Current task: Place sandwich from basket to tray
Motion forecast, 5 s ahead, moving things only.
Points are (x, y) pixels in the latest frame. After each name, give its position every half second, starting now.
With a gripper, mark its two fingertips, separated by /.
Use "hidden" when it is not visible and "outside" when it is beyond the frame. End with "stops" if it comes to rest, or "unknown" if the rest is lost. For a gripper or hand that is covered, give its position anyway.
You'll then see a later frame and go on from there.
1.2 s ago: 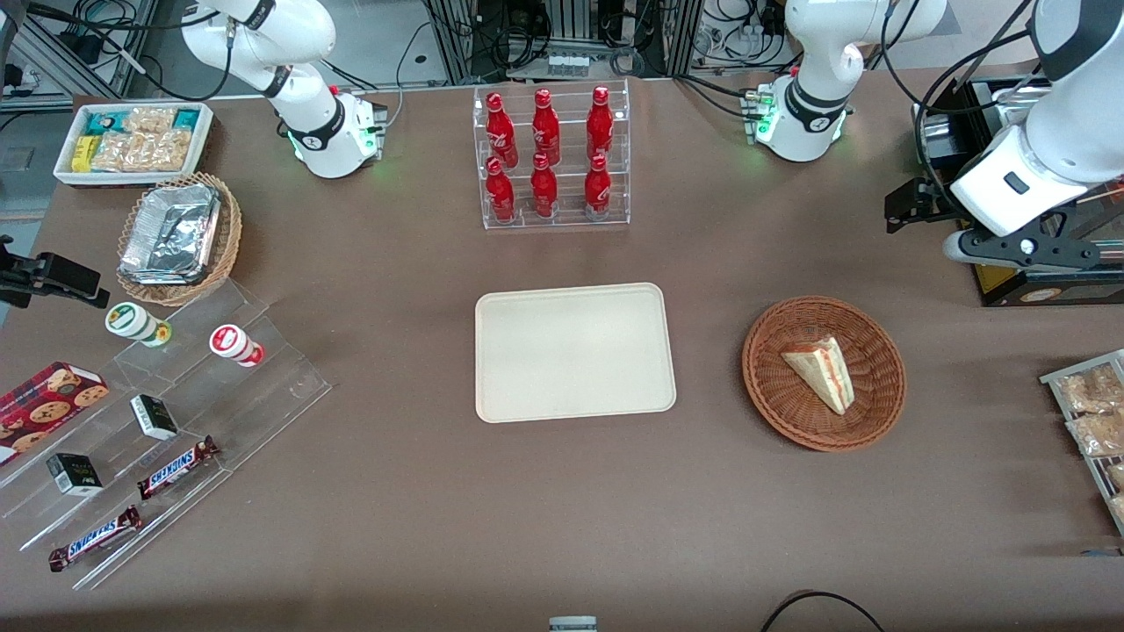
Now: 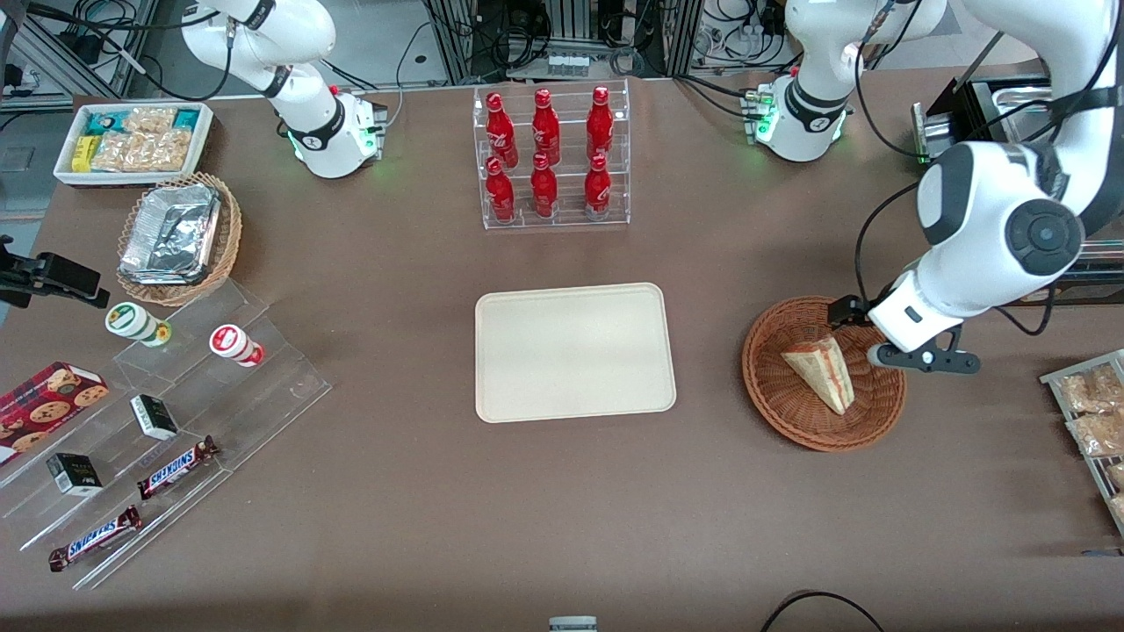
triangular sandwich: (822, 372) (822, 372) (822, 372) (822, 372) (822, 372) (816, 367) (787, 365) (706, 368) (628, 362) (594, 351) (583, 348)
gripper: (836, 326)/(893, 332) (821, 347)/(872, 342) (826, 369)/(858, 337) (819, 373)/(848, 340) (810, 377)/(837, 346) (812, 359)/(823, 347) (797, 353)/(804, 348) (697, 346)/(706, 344) (611, 340)/(620, 337) (577, 328)/(585, 326) (577, 333)/(586, 330)

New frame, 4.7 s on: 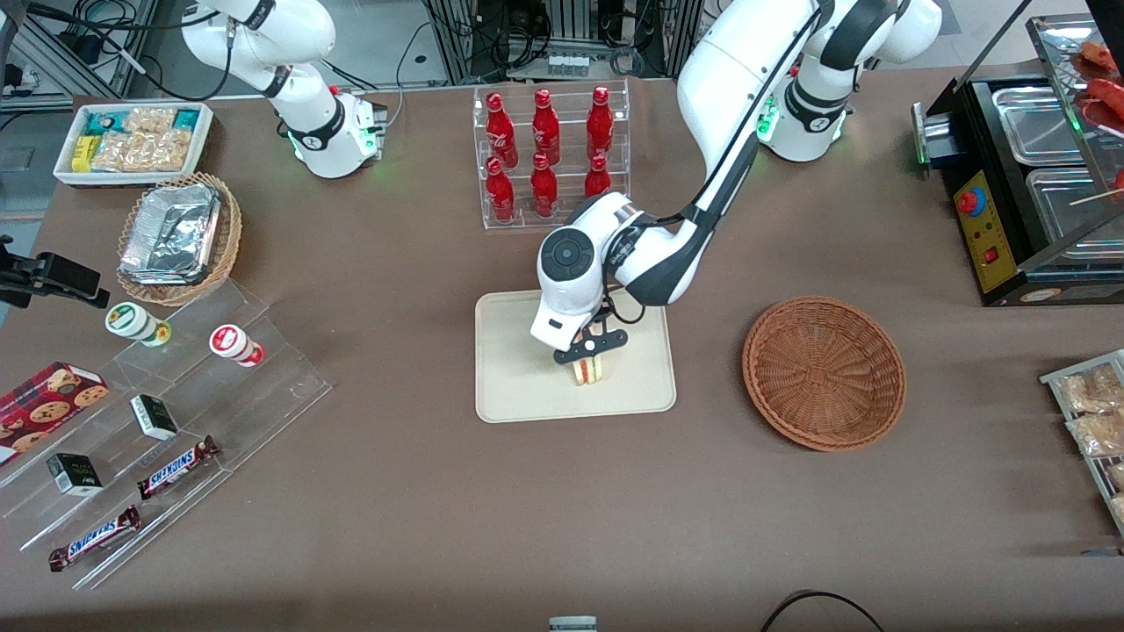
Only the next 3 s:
gripper: (576, 331)/(584, 328) (571, 335)/(589, 329) (551, 344)/(597, 328) (601, 359)/(653, 345) (723, 390)/(780, 384) (825, 328)/(889, 337) (906, 273)/(979, 286)

